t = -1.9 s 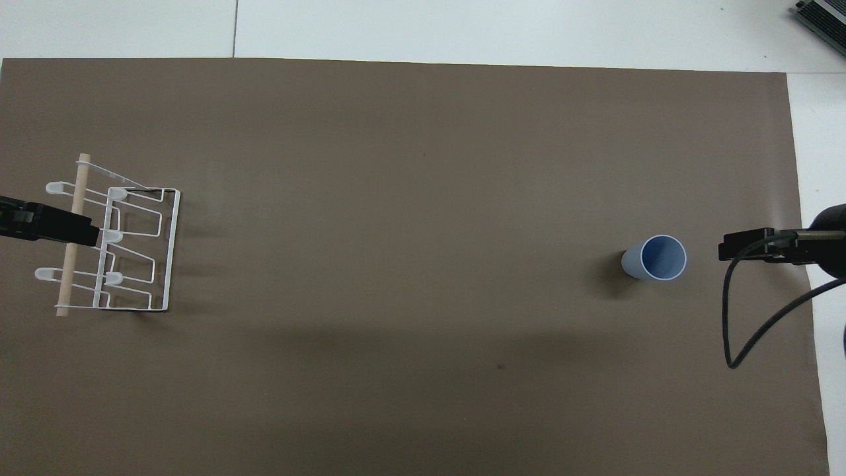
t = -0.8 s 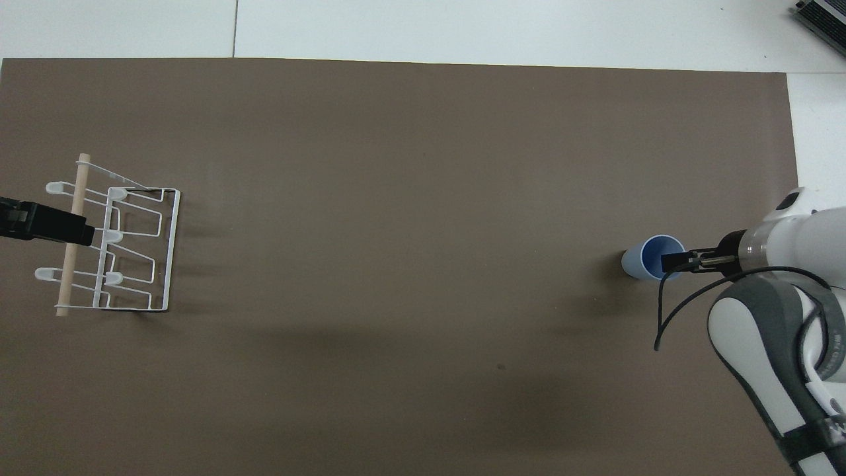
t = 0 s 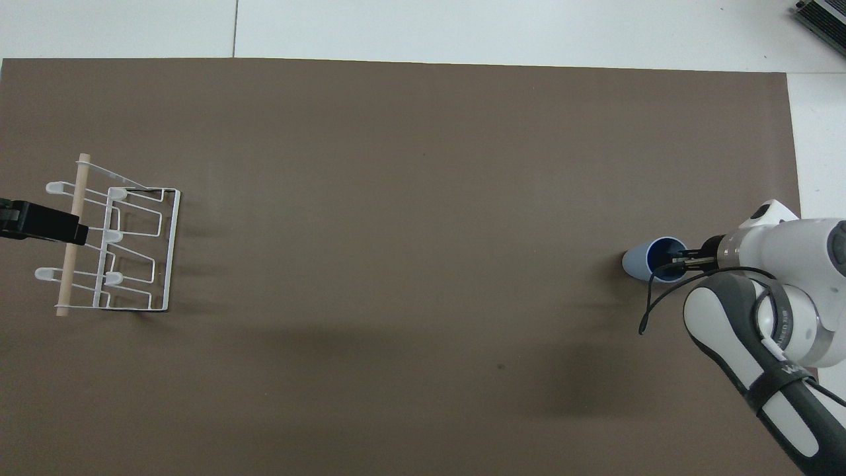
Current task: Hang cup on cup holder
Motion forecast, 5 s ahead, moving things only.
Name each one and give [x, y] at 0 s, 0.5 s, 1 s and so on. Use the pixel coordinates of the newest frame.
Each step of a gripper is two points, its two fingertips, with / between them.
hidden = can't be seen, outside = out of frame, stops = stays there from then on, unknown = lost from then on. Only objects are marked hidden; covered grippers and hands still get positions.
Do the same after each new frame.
blue plastic cup: [656, 259] [653, 237] [646, 217] [496, 173] [313, 182] [202, 206] [180, 212] [172, 206] [163, 202] stops
robot's left gripper: [71, 235]/outside [71, 235]/outside [71, 235]/outside [71, 235]/outside [71, 235]/outside [71, 235]/outside [71, 235]/outside [77, 240]/[5, 218] [91, 243]/[45, 186] [97, 228]/[76, 149] [156, 240]/[146, 156]
robot's right gripper: [695, 259]/[658, 261] [680, 232]/[677, 232] [675, 212]/[672, 212] [542, 183]/[539, 183] [337, 185]/[334, 184] [235, 225]/[232, 223] [230, 228]/[226, 226] [219, 220]/[216, 218] [209, 218]/[206, 216] stops

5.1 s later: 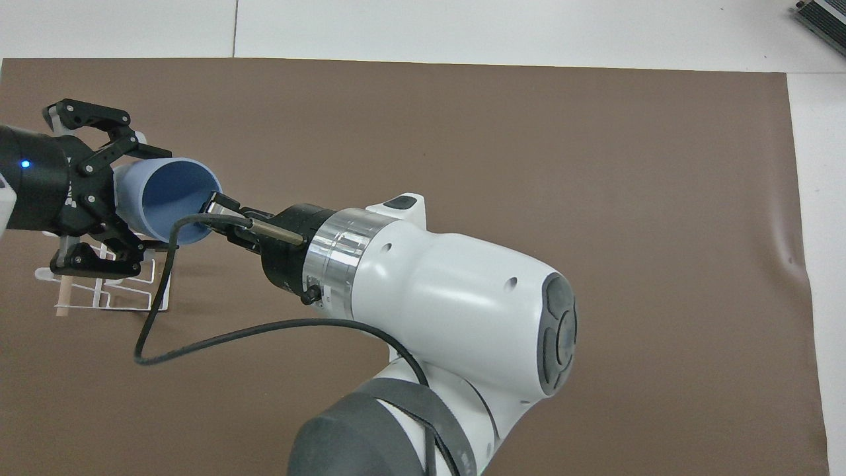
blue plastic cup: [161, 201] [163, 200] [164, 196] [140, 194] [96, 183] [69, 166] [55, 161] [34, 172] hidden hidden hidden
robot's left gripper: [164, 243]/[156, 158] [163, 237]/[162, 164] [161, 236]/[160, 166] [137, 234]/[134, 166] [69, 224]/[55, 160] [41, 194]/[28, 135] [38, 188]/[21, 135] [38, 198]/[33, 146] [38, 202]/[34, 152] [59, 205]/[60, 157] [59, 211]/[60, 152]
robot's right gripper: [207, 216]/[203, 214] [206, 216]/[202, 214] [222, 228]/[180, 209] [232, 226]/[179, 204] [317, 146]/[268, 120] [526, 153]/[485, 133] [698, 209]/[639, 215] [737, 261]/[683, 267] [734, 281]/[684, 285] stops

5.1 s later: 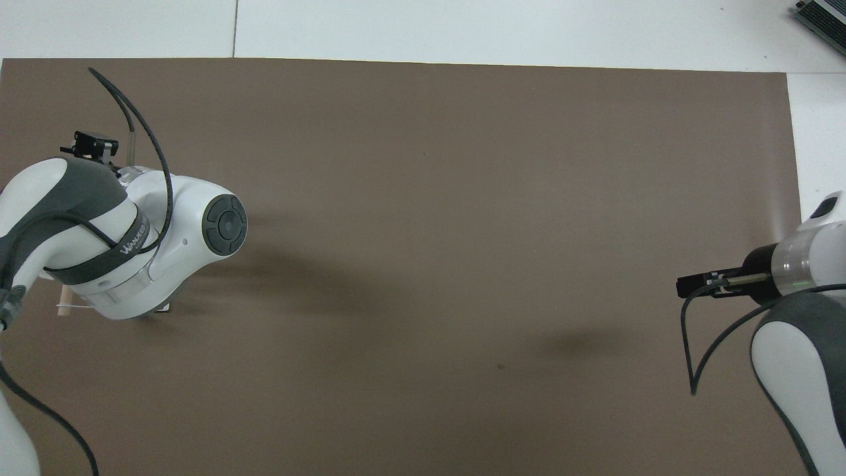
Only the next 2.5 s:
robot's left gripper: [59, 210]/[59, 151] [55, 231]/[26, 170] [49, 235]/outside [78, 262]/[6, 241] [76, 240]/[0, 232] [70, 234]/outside

